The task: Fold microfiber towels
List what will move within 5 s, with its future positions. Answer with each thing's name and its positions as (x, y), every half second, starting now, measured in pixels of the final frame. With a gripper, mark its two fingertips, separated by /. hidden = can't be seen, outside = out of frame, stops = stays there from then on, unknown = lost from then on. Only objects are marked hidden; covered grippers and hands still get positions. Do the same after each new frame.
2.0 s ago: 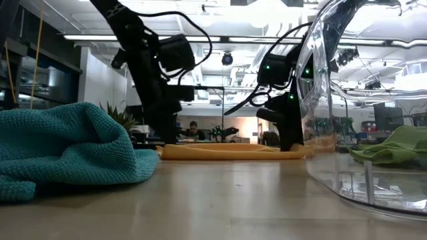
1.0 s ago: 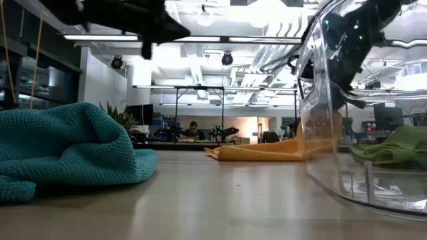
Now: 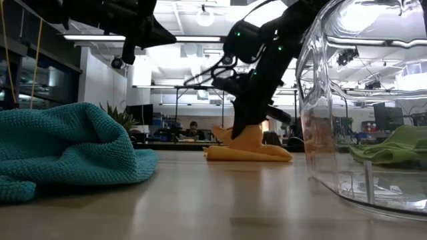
orange microfiber towel: (248, 146) (246, 146) (246, 146) (246, 147) (245, 147) (248, 146) (307, 133) (359, 128) (391, 130) (397, 132) (396, 133)
robot's left gripper: (176, 41)/(176, 41) (176, 43)/(176, 43) (174, 52)/(174, 52) (174, 54)/(174, 54) (174, 55)/(174, 55) (174, 55)/(174, 55) (174, 56)/(174, 56) stops
robot's right gripper: (234, 138)/(234, 138) (220, 129)/(229, 136) (257, 115)/(272, 120) (265, 147)/(282, 155) (256, 153)/(274, 162) (264, 155)/(266, 156) (298, 103)/(298, 103) (378, 95)/(378, 95) outside outside outside

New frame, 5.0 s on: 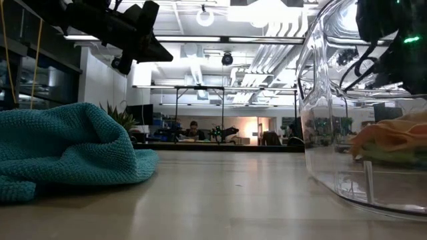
teal microfiber towel: (67, 151) (67, 151) (67, 151) (67, 151) (67, 151) (77, 148) (128, 135) (151, 132) (167, 132) (172, 133) (171, 134)
robot's left gripper: (173, 59)/(173, 59) (176, 45)/(176, 45) outside (157, 11)/(157, 6) (75, 100)/(38, 78) (42, 171)/(7, 170) (150, 102)/(149, 101) (201, 43)/(201, 43) (178, 64)/(178, 64) (161, 105)/(161, 105) (165, 102)/(165, 102)
robot's right gripper: outside (365, 81)/(379, 85) (238, 27)/(242, 46) (237, 23)/(239, 40) (239, 31)/(242, 48) (241, 37)/(244, 54) (241, 38)/(244, 54) (239, 34)/(242, 51) (241, 42)/(245, 57) (251, 104)/(253, 109) (221, 138)/(230, 146)

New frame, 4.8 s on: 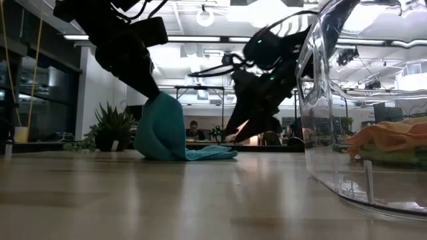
teal microfiber towel: (171, 135) (171, 134) (171, 134) (172, 133) (187, 133) (209, 150) stops
robot's left gripper: (163, 104)/(163, 104) (165, 102)/(165, 102) (167, 101)/(167, 101) (168, 100)/(168, 100) (166, 94)/(167, 94) (164, 111)/(164, 108) (197, 132)/(201, 131) (216, 117)/(218, 114) (212, 154)/(212, 154) (189, 139)/(189, 139) (204, 113)/(204, 113)
robot's right gripper: (228, 132)/(236, 141) (222, 143)/(230, 147) (222, 146)/(230, 151) (226, 149)/(228, 150) (243, 133)/(243, 133) (275, 122)/(275, 122) (272, 130)/(272, 130) (257, 117)/(257, 117) (257, 115)/(257, 115) (269, 123)/(269, 123) (269, 123)/(269, 123)

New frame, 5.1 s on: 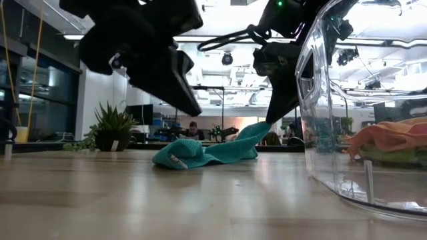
teal microfiber towel: (211, 150) (211, 150) (209, 150) (204, 150) (199, 149) (196, 148) (195, 148) (196, 144) (196, 139) (196, 133) (204, 86)
robot's left gripper: (200, 114)/(198, 115) (206, 116)/(196, 117) (195, 149)/(188, 166) (201, 135)/(195, 153) (181, 142)/(176, 157) (154, 145)/(152, 158) (152, 133)/(155, 141) (157, 129)/(160, 133) (165, 126)/(168, 129) (166, 81)/(166, 81) (152, 16)/(152, 16)
robot's right gripper: (269, 123)/(269, 123) (270, 124)/(270, 124) (270, 125)/(270, 125) (268, 124)/(268, 124) (268, 124)/(268, 124) (268, 124)/(268, 124) (267, 124)/(267, 124) (267, 124)/(267, 124) (267, 124)/(267, 124) (267, 109)/(267, 109) (256, 44)/(256, 44)

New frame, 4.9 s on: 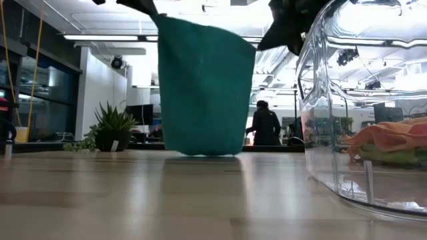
teal microfiber towel: (205, 85) (200, 89) (220, 99) (218, 112) (216, 124) (214, 132) (211, 137) (209, 142) (208, 145) (208, 148) (207, 151)
robot's left gripper: (156, 15)/(157, 15) (158, 33)/(158, 33) (175, 53)/(175, 53) (166, 85)/(166, 85) (152, 90)/(152, 90) (156, 113)/(156, 113) (154, 121)/(154, 121) (154, 121)/(154, 121) (149, 121)/(157, 121) (161, 98)/(170, 99) (164, 127)/(165, 127)
robot's right gripper: (259, 50)/(259, 50) (257, 40)/(257, 40) (265, 52)/(265, 52) (272, 80)/(272, 80) (293, 90)/(293, 90) (284, 109)/(284, 109) (278, 128)/(278, 128) (277, 128)/(278, 128) (270, 123)/(281, 126) (257, 112)/(268, 120) (254, 140)/(254, 140)

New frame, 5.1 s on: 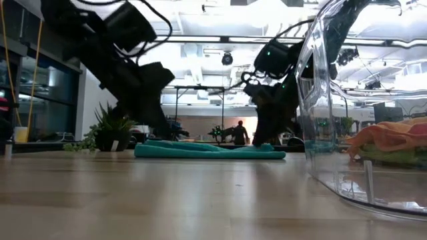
robot's left gripper: (168, 131)/(168, 131) (168, 150)/(168, 150) (168, 151)/(168, 151) (168, 150)/(168, 150) (168, 150)/(168, 150) (168, 150)/(168, 150) (167, 120)/(167, 120) (170, 53)/(170, 53) stops
robot's right gripper: (254, 145)/(255, 145) (254, 149)/(254, 149) (245, 124)/(245, 124) (246, 132)/(246, 132) (252, 153)/(252, 153) (235, 121)/(235, 121) (258, 128)/(259, 128) (262, 150)/(263, 150) (268, 157)/(268, 157) (282, 127)/(283, 128) (270, 138)/(290, 148)

